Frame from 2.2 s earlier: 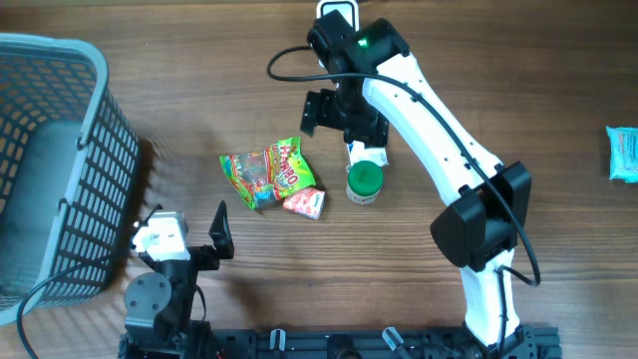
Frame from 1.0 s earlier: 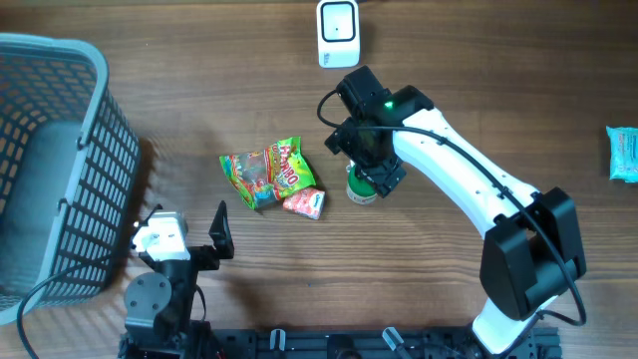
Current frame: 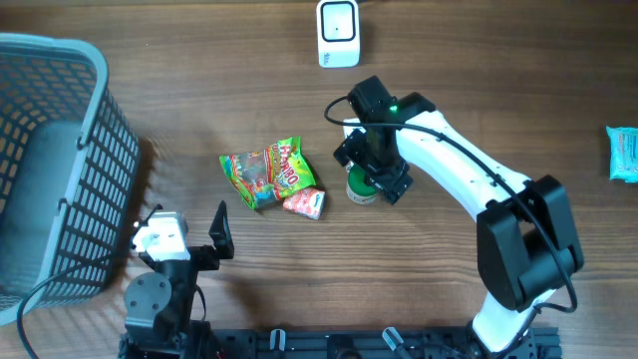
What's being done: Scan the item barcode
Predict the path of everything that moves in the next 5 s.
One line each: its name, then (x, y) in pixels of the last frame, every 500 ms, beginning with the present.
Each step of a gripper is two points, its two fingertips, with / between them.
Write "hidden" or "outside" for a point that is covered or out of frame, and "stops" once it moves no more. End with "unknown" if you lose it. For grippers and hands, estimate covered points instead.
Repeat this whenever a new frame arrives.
white jar with green lid: (364, 183) (357, 182) (362, 179) (378, 179) (395, 192) (433, 205) (465, 159) (404, 111) (351, 69) stops
robot's right gripper: (346, 165)/(382, 196) (350, 176)/(374, 198) (335, 165)/(357, 184) (335, 164)/(356, 183) (366, 168)/(385, 188) (407, 230)/(435, 239) (451, 113)/(480, 128) (366, 43)/(401, 40) (351, 44)/(391, 41) (339, 64)/(380, 53) (338, 59)/(365, 50)

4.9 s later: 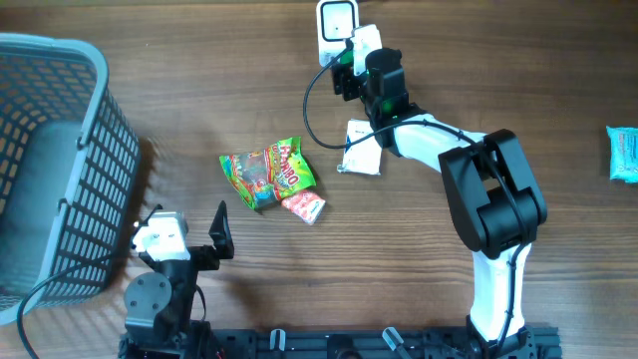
white jar with green lid: (351, 68) (353, 65) (352, 68) (354, 64) (354, 69) (368, 78) (408, 134) (418, 160) (419, 164) (419, 166) (420, 171)
robot's right gripper: (334, 60)/(366, 49) (334, 62)/(377, 49) (331, 64)/(372, 51) (337, 57)/(380, 46) (336, 76)/(376, 65) (350, 83)/(378, 76) (406, 126)/(439, 127) (389, 174)/(436, 184) (402, 143)/(451, 150) (395, 166)/(440, 168) (403, 175)/(430, 170)

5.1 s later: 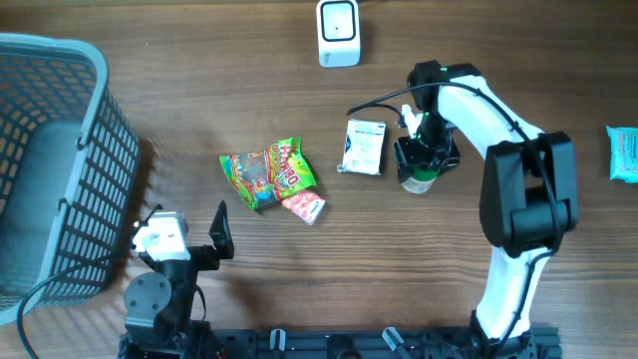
white jar with green lid: (420, 173) (405, 159) (387, 217) (353, 107) (343, 39) (366, 13) (479, 64) (605, 147) (607, 158) stops
robot's right gripper: (404, 180)/(432, 176) (386, 154)/(416, 151) (368, 225)/(404, 219) (324, 104)/(355, 99) (317, 21)/(345, 19) outside (515, 21)/(542, 38) (585, 143)/(612, 173) (559, 20)/(604, 59) (365, 125)/(408, 146) (362, 144)/(404, 162)

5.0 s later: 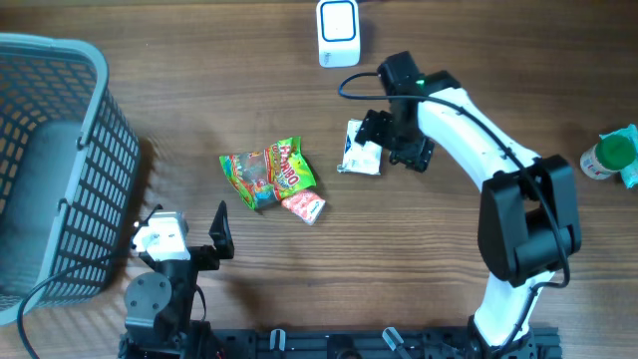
white and blue sachet: (363, 147) (363, 147) (363, 147) (362, 145) (355, 136) (342, 118) (329, 106) (325, 84) (322, 62) (322, 45) (324, 31)
robot's right gripper: (364, 145)/(406, 163) (343, 145)/(388, 153) (341, 150)/(384, 156) (346, 163)/(376, 166) (348, 150)/(377, 148) (348, 150)/(368, 128) (338, 135)/(353, 115) (337, 87)/(351, 72) (316, 87)/(342, 70) (294, 38)/(322, 38) (299, 40)/(311, 54)

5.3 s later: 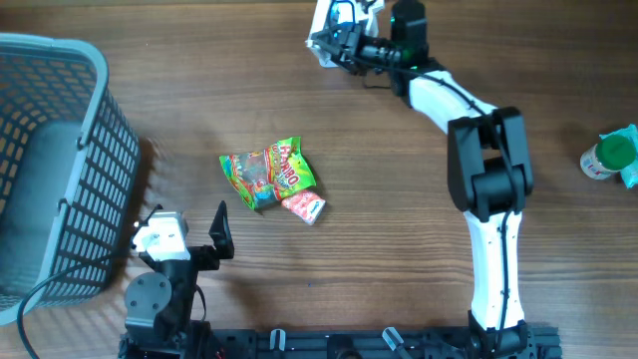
white jar with green lid: (607, 158) (613, 169) (621, 184) stops
white and blue sachet: (326, 22) (445, 56) (574, 98) (600, 107) stops
small red and white packet: (304, 205) (304, 205) (304, 205) (304, 205) (304, 205) (301, 208) (316, 195) (306, 172) (296, 144) (284, 106) (267, 25)
robot's right gripper: (314, 39)/(322, 49) (462, 50)/(469, 66) (597, 87)/(610, 127) (399, 59)/(439, 82) (306, 189)/(342, 184) (300, 203)/(316, 203) (323, 194)/(324, 194) (312, 165)/(312, 165) (302, 154)/(302, 155) (292, 100)/(292, 100) (273, 39)/(273, 39)

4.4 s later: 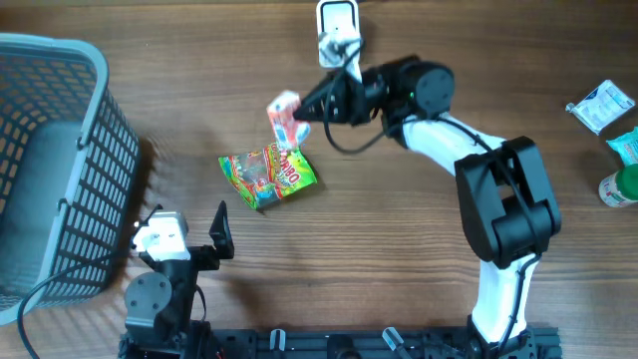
small red and white packet: (287, 120) (267, 25) hidden hidden hidden hidden (582, 131) (587, 141) stops
green Haribo candy bag: (267, 173) (267, 173) (267, 173) (267, 173) (267, 173) (267, 173) (267, 173) (267, 173) (267, 174) (287, 179) (328, 184)
robot's right gripper: (295, 113)/(294, 112) (276, 27)/(276, 28) (324, 82)/(325, 81) (348, 13)/(350, 12) (357, 25)/(359, 24) (549, 77)/(551, 77) (554, 90)/(600, 112) (320, 108)/(354, 136) (259, 163)/(278, 205) (273, 171)/(273, 172) (331, 191)/(331, 192)

